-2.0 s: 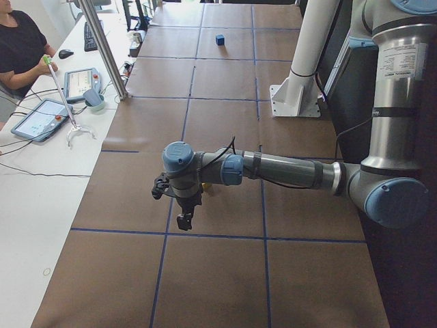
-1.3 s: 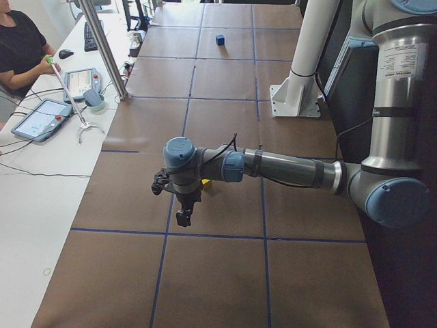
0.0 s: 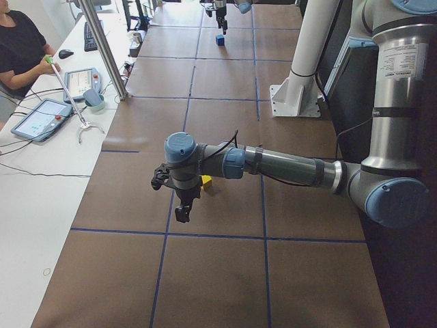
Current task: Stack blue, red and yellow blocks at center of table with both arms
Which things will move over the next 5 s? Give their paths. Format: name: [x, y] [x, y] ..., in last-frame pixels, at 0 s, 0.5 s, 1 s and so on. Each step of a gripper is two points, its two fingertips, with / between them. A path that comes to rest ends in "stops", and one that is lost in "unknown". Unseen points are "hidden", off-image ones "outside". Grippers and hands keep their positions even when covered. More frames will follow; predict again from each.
blue block: [220, 40] [220, 39] [219, 39] [219, 45] [219, 63] [216, 84] [215, 93] [216, 96] stops
robot's left gripper: [188, 220]/[198, 199] [187, 219]/[198, 198] [187, 218]/[197, 197] [187, 214]/[197, 193] [189, 215]/[199, 194] [192, 217]/[202, 196] [191, 216]/[202, 194] [191, 214]/[201, 193] [192, 205]/[199, 184] [199, 184]/[201, 164] [215, 168]/[212, 151]
robot's right gripper: [226, 34]/[221, 29] [224, 40]/[220, 34] [223, 43]/[220, 39] [219, 43]/[216, 40] [218, 63]/[217, 60] [216, 89]/[217, 85] [215, 100]/[217, 95] [217, 101]/[218, 96] [216, 98]/[217, 91] [215, 81]/[216, 73] [217, 65]/[217, 59]

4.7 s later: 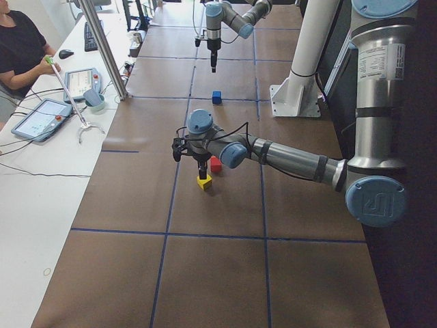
red block: [216, 164] [216, 164] [216, 164] [216, 164] [212, 158] [209, 152] [208, 139] [213, 112] [217, 85] stops
robot's left gripper: [204, 177]/[203, 158] [220, 167]/[216, 150] [227, 167]/[224, 152] [227, 170]/[226, 155] [223, 172]/[222, 158] [220, 168]/[219, 159] [208, 141]/[208, 132] [214, 103]/[214, 96] [221, 90]/[222, 84] stops
robot's right gripper: [215, 73]/[216, 66] [218, 65]/[218, 58] [220, 66]/[220, 59] [220, 66]/[220, 59] [220, 66]/[220, 59] [220, 65]/[220, 59] [219, 59]/[219, 53] [220, 44]/[218, 37] [220, 37]/[218, 31] stops

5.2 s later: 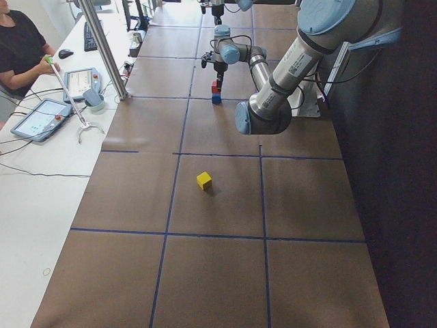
yellow block: [204, 180] [204, 180] [204, 180] [204, 180] [204, 180] [204, 180] [204, 180] [204, 180] [203, 177] [201, 168] [199, 159]
robot's left gripper: [220, 91]/[221, 86] [220, 93]/[221, 87] [219, 94]/[221, 85] [215, 89]/[217, 78] [209, 105]/[212, 93] [203, 144]/[208, 130] [211, 167]/[207, 152] [210, 181]/[201, 166] [209, 187]/[199, 173] [208, 188]/[198, 174] [203, 175]/[197, 167]

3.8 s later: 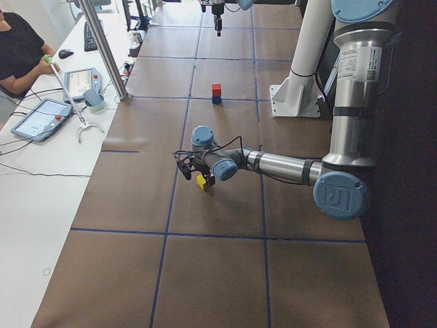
yellow block: [204, 180] [202, 171] [200, 162] [200, 148] [206, 123] [212, 98] [216, 81] stops
robot's left gripper: [209, 185]/[199, 171] [208, 188]/[198, 174] [205, 183]/[199, 174] [204, 143]/[200, 135] [217, 98]/[214, 90] [217, 84]/[216, 77] [215, 84]/[214, 78] [215, 85]/[214, 79] [215, 85]/[214, 79] [215, 86]/[214, 77] [216, 81]/[215, 69]

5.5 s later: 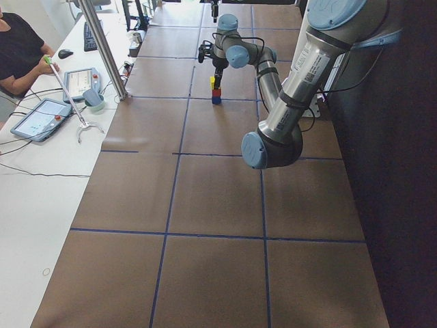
robot's left gripper: [216, 90]/[218, 77] [208, 131]/[216, 116] [201, 194]/[212, 175] [204, 232]/[212, 208] [210, 243]/[216, 218] [212, 245]/[216, 219] [212, 245]/[216, 220] [213, 247]/[217, 221] [214, 248]/[217, 223] [213, 248]/[216, 222] [210, 247]/[214, 221]
robot's right gripper: [217, 22]/[215, 17] [223, 5]/[220, 0] outside outside stops

